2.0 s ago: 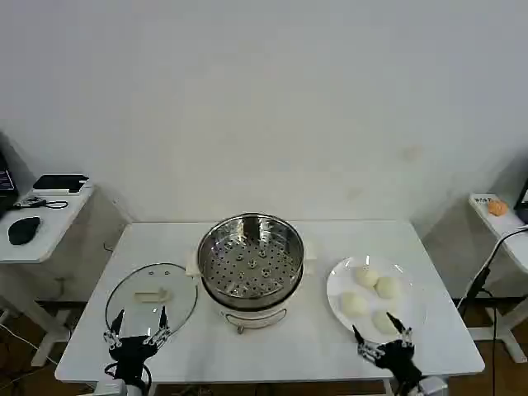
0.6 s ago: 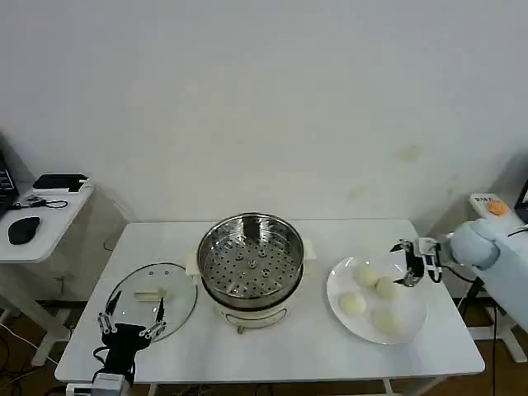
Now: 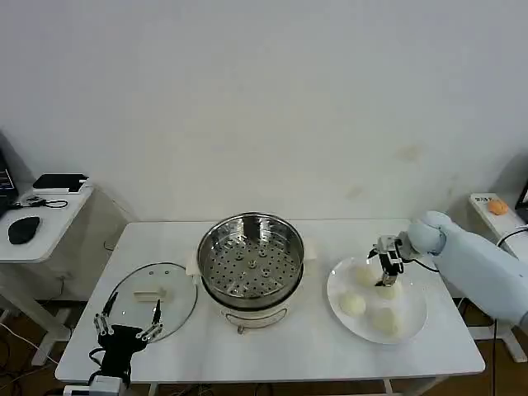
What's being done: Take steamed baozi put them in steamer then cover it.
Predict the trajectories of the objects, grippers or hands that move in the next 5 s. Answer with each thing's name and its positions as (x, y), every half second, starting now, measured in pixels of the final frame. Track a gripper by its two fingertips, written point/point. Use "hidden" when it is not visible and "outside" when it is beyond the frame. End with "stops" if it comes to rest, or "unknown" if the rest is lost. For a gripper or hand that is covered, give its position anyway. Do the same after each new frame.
white baozi: (366, 276) (365, 275) (365, 274) (361, 244) (326, 207) (273, 210) (256, 221) (250, 232) (248, 236) stops
robot's left gripper: (123, 290)/(159, 297) (120, 288)/(157, 295) (118, 289)/(155, 296) (115, 289)/(152, 295) (121, 291)/(156, 295) (123, 295)/(157, 296) (126, 297)/(159, 297) (125, 297)/(158, 297) (126, 295)/(159, 295) (129, 290)/(162, 291) (137, 282)/(169, 285)
robot's right gripper: (372, 288)/(367, 265) (368, 288)/(363, 268) (370, 284)/(365, 265) (360, 244)/(355, 224) (311, 213)/(304, 191) (264, 230)/(251, 211) (256, 245)/(240, 230) (257, 246)/(238, 233) (260, 239)/(239, 224) (289, 220)/(271, 198) (350, 255)/(339, 229)

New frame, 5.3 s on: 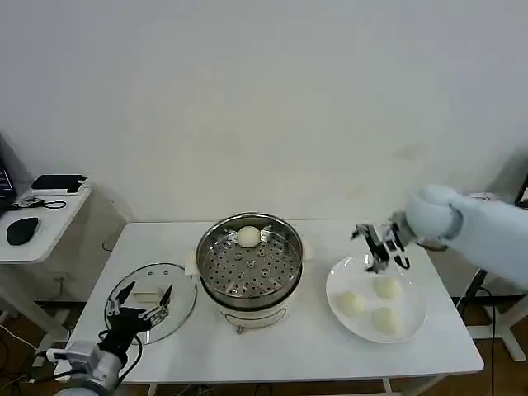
white baozi: (352, 304) (352, 304) (352, 304) (353, 303) (353, 303) (356, 287) (333, 249) (300, 219) (241, 230) (227, 251) (225, 258)
robot's left gripper: (137, 278)/(169, 281) (123, 277)/(155, 279) (116, 279)/(149, 280) (116, 279)/(149, 280) (115, 278)/(148, 279) (115, 275)/(148, 276) (115, 270)/(149, 271) (110, 266)/(144, 267) stops
robot's right gripper: (364, 285)/(354, 258) (364, 311)/(356, 284) (357, 320)/(349, 294) (356, 319)/(349, 295) (353, 317)/(347, 296) (360, 295)/(355, 274) (350, 250)/(345, 227) (279, 230)/(276, 206) (233, 252)/(231, 230) (223, 269)/(221, 247) (225, 272)/(223, 246)

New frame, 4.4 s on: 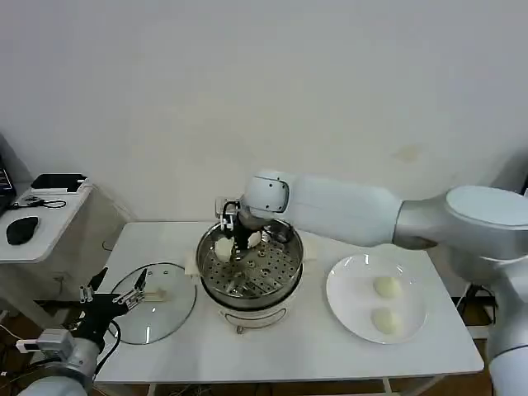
white baozi: (227, 249) (225, 257) (225, 262) stops
white baozi: (386, 321) (386, 321) (386, 321) (386, 321) (386, 321) (386, 321) (386, 321) (386, 320) (387, 311) (372, 272) (321, 230)
robot's left gripper: (109, 264)/(143, 265) (110, 265)/(144, 265) (112, 264)/(146, 265) (118, 266)/(152, 268) (117, 270)/(150, 272) (117, 274)/(150, 275) (113, 276)/(145, 277) (112, 276)/(145, 277) (111, 275)/(144, 276) (108, 273)/(141, 274) (105, 273)/(139, 274)
robot's right gripper: (224, 266)/(222, 244) (225, 273)/(223, 248) (242, 255)/(239, 229) (314, 258)/(307, 230) (374, 299)/(364, 270) (397, 329)/(387, 300) (395, 335)/(385, 307) (390, 337)/(382, 312) (390, 329)/(384, 309) (376, 276)/(371, 256) (308, 235)/(301, 214)

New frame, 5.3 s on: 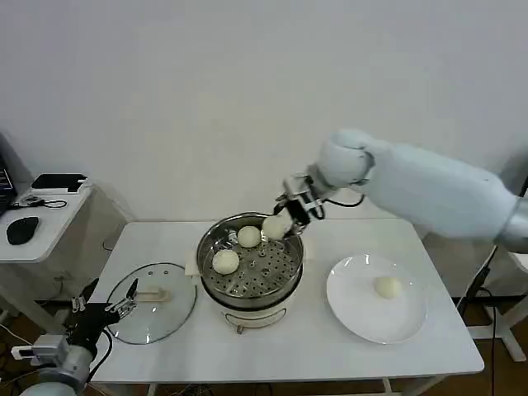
white baozi: (276, 227) (252, 263) (251, 277) (251, 285) stops
robot's right gripper: (273, 246)/(262, 227) (260, 281)/(244, 264) (261, 296)/(242, 282) (263, 291)/(239, 273) (271, 251)/(254, 227) (331, 248)/(320, 223) (383, 277)/(375, 251) (395, 297)/(389, 272) (391, 299)/(385, 275) stops

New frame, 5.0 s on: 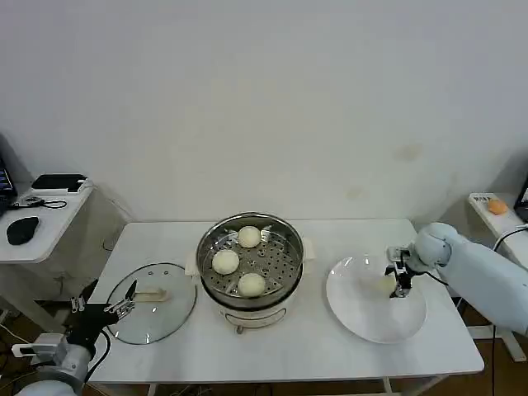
white baozi: (386, 285) (368, 255) (349, 224) (296, 228) (282, 237) (278, 247) (275, 256) stops
robot's right gripper: (388, 299)/(384, 278) (384, 277)/(380, 256) (341, 238)/(337, 215) (286, 242)/(285, 218) (271, 259)/(271, 236) (271, 267)/(271, 245) (271, 268)/(271, 244) (268, 252)/(269, 226) (248, 231)/(258, 204) (274, 201)/(298, 181) (343, 233)/(372, 224)

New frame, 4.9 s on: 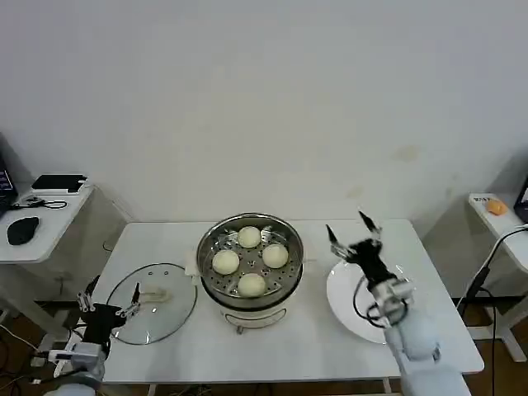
glass lid with cream handle: (152, 303) (152, 303) (152, 303) (152, 303) (151, 301) (147, 298) (142, 295) (143, 287) (153, 273) (164, 259) (182, 250)
robot's left gripper: (104, 273)/(139, 279) (120, 280)/(140, 297) (137, 286)/(146, 305) (143, 278)/(149, 297) (150, 280)/(150, 280) (150, 282)/(150, 282) (148, 279)/(148, 279) (131, 267)/(131, 267) (125, 244)/(125, 244) (146, 227)/(146, 227) (182, 226)/(182, 226)
robot's right gripper: (333, 223)/(362, 212) (372, 267)/(402, 262) (379, 288)/(409, 285) (379, 298)/(410, 296) (381, 301)/(411, 300) (378, 302)/(408, 301) (374, 303)/(404, 301) (370, 306)/(400, 302) (367, 306)/(397, 302) (363, 309)/(392, 305) (357, 311)/(386, 306)

